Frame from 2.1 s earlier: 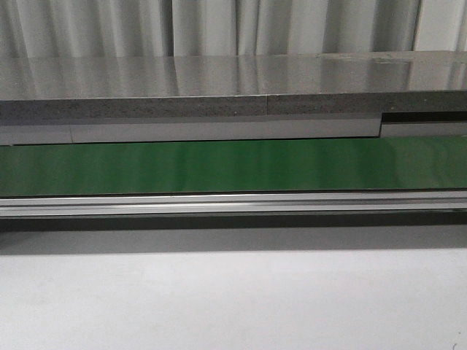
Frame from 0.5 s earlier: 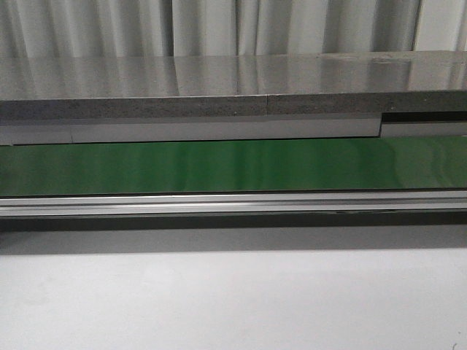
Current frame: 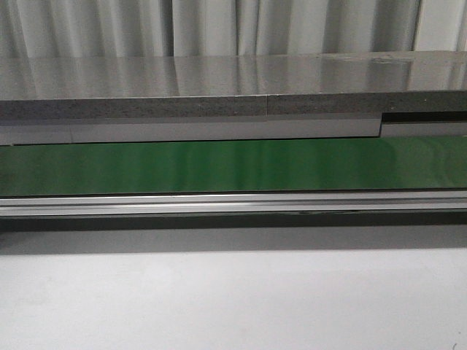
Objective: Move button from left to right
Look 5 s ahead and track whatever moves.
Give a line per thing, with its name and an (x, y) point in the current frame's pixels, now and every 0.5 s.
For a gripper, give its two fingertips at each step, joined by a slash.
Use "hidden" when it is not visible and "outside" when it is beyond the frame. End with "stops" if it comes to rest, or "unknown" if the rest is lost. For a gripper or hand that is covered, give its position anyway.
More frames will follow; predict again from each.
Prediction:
black push button with yellow cap: hidden hidden hidden (24, 159) (57, 159) (90, 158) (124, 157) (156, 157) (188, 156) (220, 155) (254, 155)

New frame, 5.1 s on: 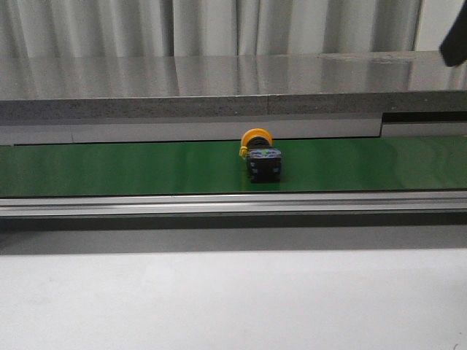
black push button with yellow cap: (261, 155) (296, 154) (326, 153) (388, 112) (455, 56) hidden hidden hidden hidden hidden hidden
robot's right gripper: (464, 49)/outside (324, 97)/(371, 103) (310, 150)/(352, 150) (320, 144)/(348, 143) outside outside outside outside outside outside outside

